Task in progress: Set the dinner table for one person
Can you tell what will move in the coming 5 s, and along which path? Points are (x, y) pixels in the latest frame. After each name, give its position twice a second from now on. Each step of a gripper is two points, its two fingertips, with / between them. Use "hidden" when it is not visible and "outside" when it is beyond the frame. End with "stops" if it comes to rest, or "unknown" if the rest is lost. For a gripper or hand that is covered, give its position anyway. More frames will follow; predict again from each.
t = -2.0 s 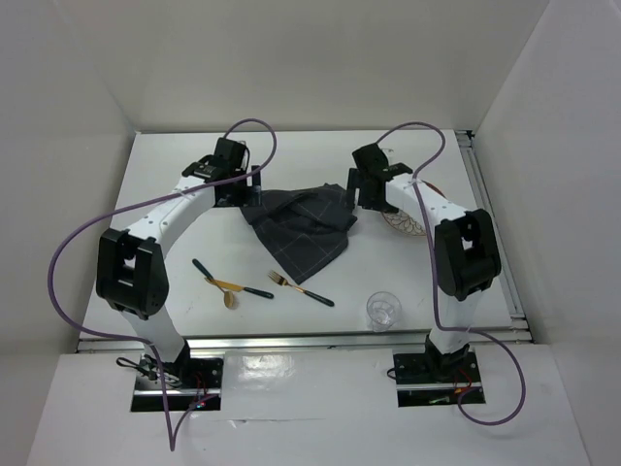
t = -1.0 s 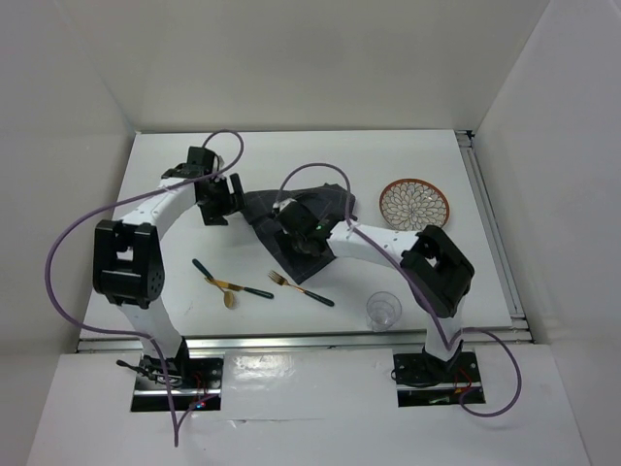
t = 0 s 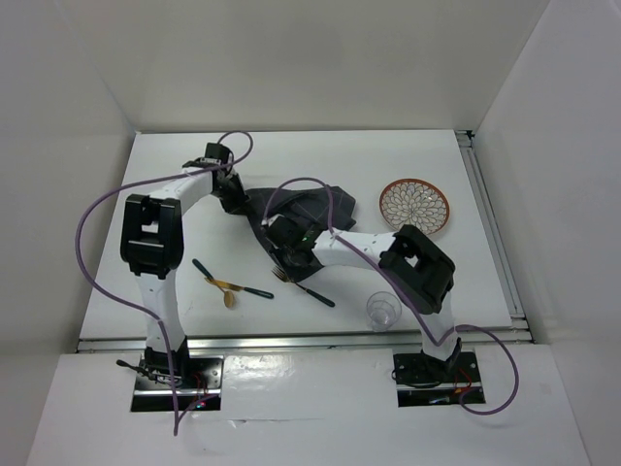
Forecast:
dark checked cloth placemat: (300, 225) (298, 223) (289, 201) (273, 152) (279, 180) (286, 138) (281, 145) (284, 191) (286, 195) (291, 212) (291, 220)
robot's left gripper: (253, 213)/(253, 213) (252, 196)/(252, 196) (244, 166)/(244, 166) (198, 115)/(198, 115) (193, 128)/(193, 128) (200, 89)/(200, 88) (211, 185)/(213, 164) (216, 205)/(216, 205) (229, 216)/(229, 216) (232, 235)/(232, 235) (231, 249)/(231, 249)
robot's right gripper: (291, 274)/(293, 272) (295, 270)/(295, 269) (329, 221)/(329, 221) (355, 144)/(355, 143) (365, 144)/(365, 144) (369, 89)/(369, 89) (360, 173)/(365, 172) (345, 213)/(349, 212) (337, 213)/(337, 213) (348, 241)/(348, 241) (358, 252)/(358, 252)

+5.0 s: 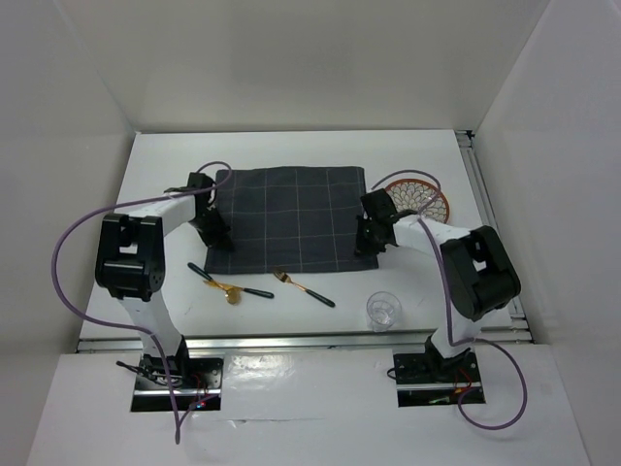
patterned plate with brown rim: (413, 207) (413, 207) (413, 207) (411, 206) (381, 204) (298, 206) (295, 214) stops
robot's left gripper: (231, 249)/(231, 249) (214, 208)/(237, 198) (216, 210)/(241, 200) (216, 211)/(241, 202) (212, 204)/(237, 195) (196, 207)/(221, 195) (193, 216)/(218, 203) (194, 214)/(218, 201) (201, 210)/(225, 198) (207, 212)/(231, 200) (207, 212)/(231, 201)
robot's right gripper: (358, 252)/(358, 252) (412, 202)/(435, 221) (422, 218)/(435, 240) (425, 229)/(425, 230) (418, 214)/(419, 215) (321, 207)/(322, 208) (322, 219)/(325, 221) (346, 176)/(371, 188) (393, 250)/(419, 266) (385, 281)/(407, 297) (380, 278)/(403, 291)

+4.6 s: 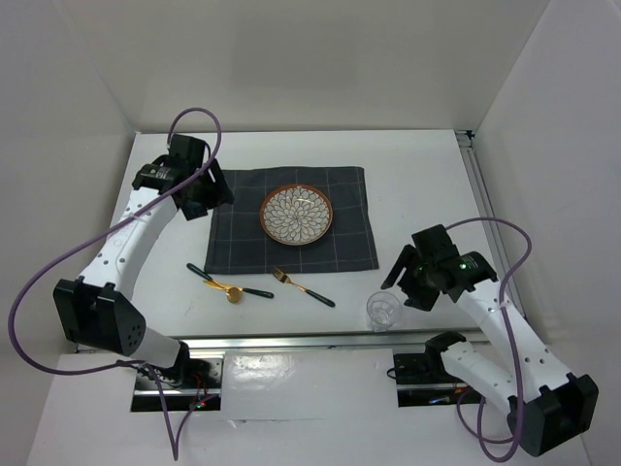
clear drinking glass: (383, 311) (383, 311) (383, 311) (383, 296) (377, 206) (358, 170) (352, 169) (347, 170) stops
robot's left gripper: (207, 212)/(231, 201) (207, 212)/(232, 201) (208, 212)/(232, 201) (207, 212)/(231, 201) (206, 218)/(231, 207) (203, 240)/(231, 229) (201, 243)/(229, 231) (201, 243)/(228, 231) (195, 257)/(222, 244) (195, 289)/(212, 275) (191, 279)/(202, 268)
robot's right gripper: (384, 286)/(406, 302) (375, 279)/(399, 290) (357, 309)/(377, 312) (366, 304)/(366, 304) (367, 190)/(368, 190) (347, 171)/(348, 171) (340, 172)/(340, 172) (337, 174)/(338, 174) (323, 157)/(340, 157) (332, 143)/(357, 143) (336, 162)/(361, 162)

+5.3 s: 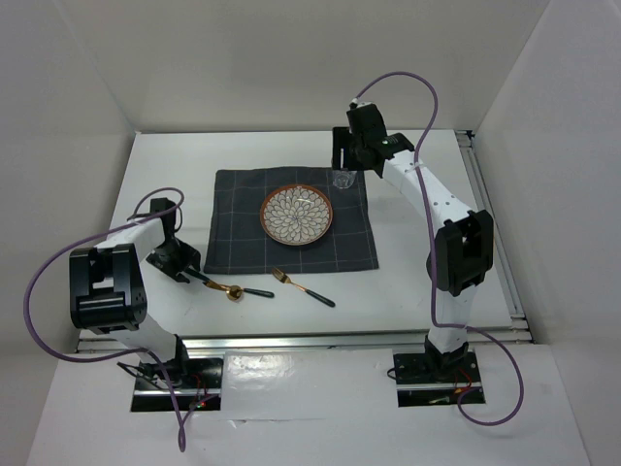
gold spoon with green handle: (213, 282) (211, 274) (220, 246) (229, 231) (218, 229) (208, 229) (208, 229) (208, 228) (211, 214) stops
robot's left gripper: (188, 281)/(197, 269) (189, 266)/(193, 261) (194, 237)/(196, 232) (209, 241)/(208, 235) (204, 234)/(206, 206) (173, 219)/(199, 207) (173, 231)/(202, 227) (179, 240)/(207, 236) (180, 224)/(208, 218) (190, 207)/(214, 199) (182, 210)/(201, 198)
robot's right gripper: (336, 164)/(361, 163) (337, 164)/(362, 164) (341, 177)/(366, 177) (343, 189)/(368, 189) (347, 203)/(372, 202) (348, 211)/(373, 210) (345, 210)/(369, 210) stops

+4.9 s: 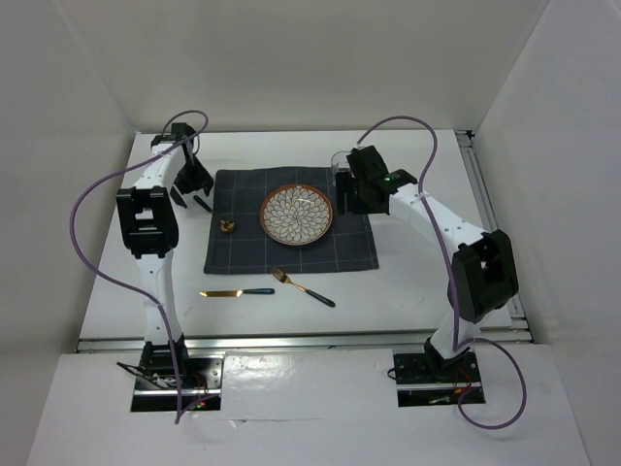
gold spoon with green handle: (213, 214) (207, 228) (210, 237) (211, 238) (200, 237) (199, 222) (218, 215) (254, 220) (325, 221) (342, 229) (344, 230)
robot's left gripper: (185, 206)/(205, 195) (171, 240)/(189, 228) (167, 252)/(193, 236) (181, 260)/(206, 251) (187, 256)/(203, 250) (189, 248)/(194, 246) (231, 226)/(236, 226) (247, 238)/(253, 238) (337, 236)/(343, 235) (342, 247)/(347, 246) (341, 249)/(357, 245)
robot's right gripper: (340, 211)/(364, 210) (340, 212)/(364, 211) (338, 211)/(362, 210) (335, 212)/(359, 211) (335, 212)/(360, 210) (333, 211)/(358, 209) (337, 214)/(362, 212) (355, 228)/(380, 228) (398, 209)/(424, 218) (401, 216)/(428, 227) (401, 217)/(429, 228)

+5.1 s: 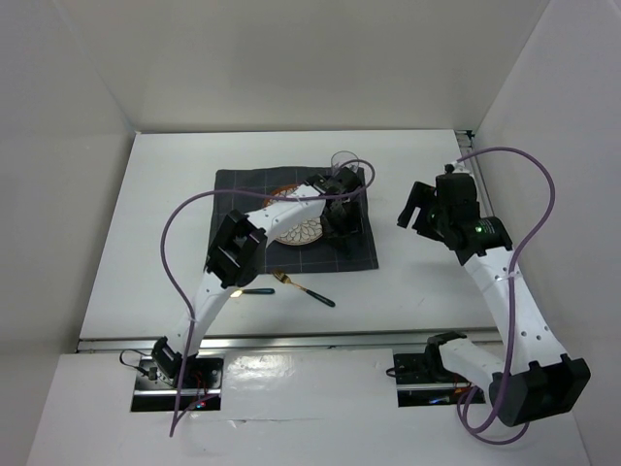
gold fork with green handle: (304, 287) (304, 287) (304, 287) (303, 288) (257, 241) (227, 211) (232, 214) (238, 215) stops
robot's left gripper: (341, 249)/(361, 245) (324, 236)/(348, 235) (206, 237)/(231, 225) (182, 230)/(206, 215) (174, 212)/(197, 196) (166, 206)/(190, 189) (164, 214)/(188, 197) (162, 214)/(186, 198) (154, 214)/(180, 198) stops
robot's right gripper: (402, 217)/(429, 228) (392, 219)/(418, 225) (312, 299)/(335, 284) (311, 299)/(319, 292) (290, 279)/(292, 277) (225, 220)/(228, 220) (231, 222)/(234, 222) (228, 222)/(247, 225) (254, 259)/(273, 247) (257, 302)/(268, 281) (261, 297)/(261, 297)

